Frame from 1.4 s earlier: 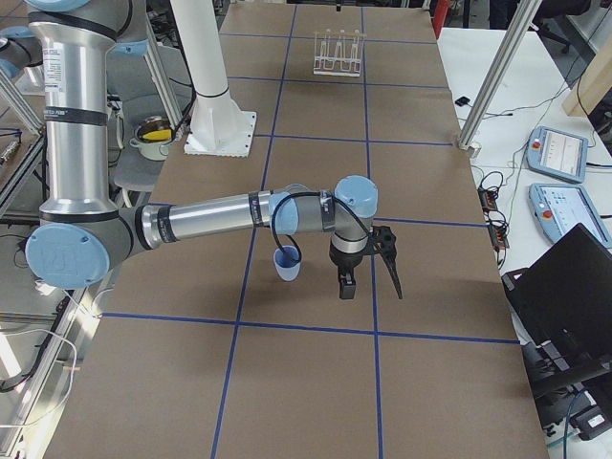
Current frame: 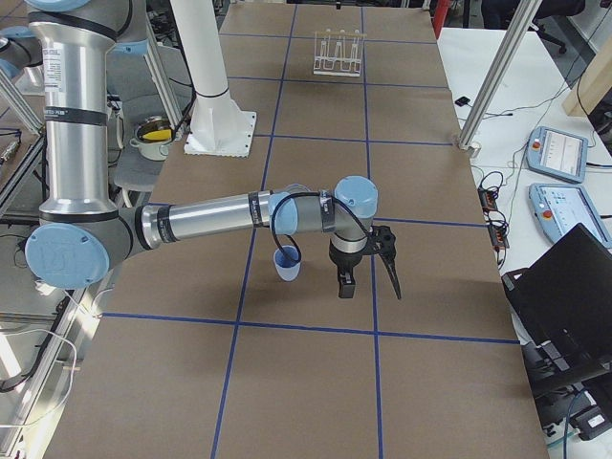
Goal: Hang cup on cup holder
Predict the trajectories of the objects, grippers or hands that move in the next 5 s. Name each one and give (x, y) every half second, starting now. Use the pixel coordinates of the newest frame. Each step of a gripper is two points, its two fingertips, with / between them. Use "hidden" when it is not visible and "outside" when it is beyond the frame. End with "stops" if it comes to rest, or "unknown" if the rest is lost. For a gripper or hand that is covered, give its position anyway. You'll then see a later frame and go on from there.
light blue cup: (288, 263) (288, 263) (288, 263) (288, 263) (288, 263) (288, 263) (288, 263) (288, 264) (295, 250) (303, 235) (328, 198)
robot's right gripper: (338, 263)/(343, 294) (339, 261)/(343, 292) (334, 259)/(340, 289) (317, 252)/(326, 281) (298, 254)/(307, 281) (288, 253)/(298, 279) (285, 257)/(294, 282) (286, 268)/(290, 278) (292, 264)/(292, 265) (304, 243)/(305, 244) (337, 206)/(337, 207)

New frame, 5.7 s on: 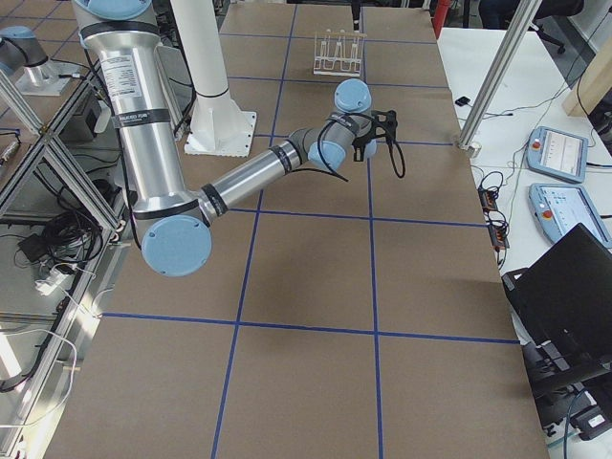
light blue cup: (365, 144) (357, 119) (348, 94) (340, 71) (334, 60) (332, 54) (331, 48) (326, 43) (322, 41) (319, 40) (316, 39)
robot's left gripper: (352, 28)/(352, 33) (351, 41)/(354, 43) (347, 56)/(352, 52) (342, 62)/(347, 53) (340, 57)/(349, 43) (342, 53)/(352, 34) (331, 53)/(343, 32) (322, 52)/(335, 30) (319, 48)/(332, 26) (311, 48)/(325, 26) (305, 46)/(319, 24)
robot's right gripper: (360, 148)/(360, 149) (357, 123)/(357, 125) (347, 102)/(347, 104) (335, 83)/(335, 85) (328, 70)/(328, 71) (325, 59)/(325, 61) (325, 56)/(325, 58) (319, 52)/(318, 54) (315, 56)/(315, 57) (313, 53)/(312, 54) (309, 50)/(308, 52)

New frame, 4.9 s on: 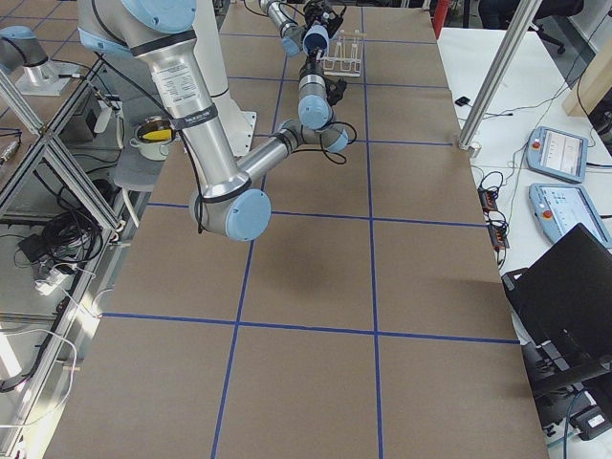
light blue cup: (317, 39) (313, 38) (311, 37) (311, 37) (317, 35) (323, 34) (358, 41) (381, 33) (379, 28) (369, 24) (360, 30)
robot's left gripper: (306, 45)/(320, 24) (303, 46)/(317, 25) (302, 44)/(315, 24) (301, 45)/(312, 28) (302, 41)/(313, 24) (327, 41)/(334, 23) (352, 44)/(356, 31) (376, 31)/(379, 28) (375, 21)/(375, 25) (363, 17)/(362, 24) (357, 23)/(355, 30)
robot's right gripper: (310, 51)/(309, 52) (306, 49)/(305, 51) (304, 50)/(304, 51) (306, 47)/(302, 54) (315, 42)/(305, 66) (324, 63)/(320, 90) (339, 100)/(341, 128) (351, 146)/(356, 175) (365, 197)/(374, 225) (368, 229)/(379, 257) (359, 237)/(371, 264)

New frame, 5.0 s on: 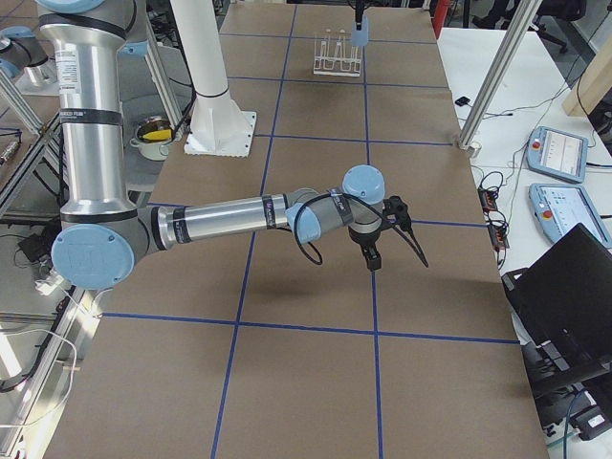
light blue cup: (360, 31) (358, 35) (355, 43) (354, 49) (354, 55) stops
robot's left gripper: (356, 23)/(355, 30) (354, 27)/(352, 35) (352, 34)/(350, 42) (350, 40)/(348, 48) (351, 42)/(349, 50) (353, 39)/(350, 49) (361, 21)/(356, 31) (356, 4)/(351, 14) outside/(347, 6) outside outside
robot's right gripper: (359, 237)/(371, 264) (358, 236)/(370, 263) (358, 236)/(370, 263) (358, 235)/(370, 263) (358, 235)/(370, 263) (358, 234)/(370, 261) (369, 220)/(380, 247) (373, 220)/(385, 249) (368, 224)/(380, 253) (364, 230)/(375, 259) (353, 247)/(361, 276)

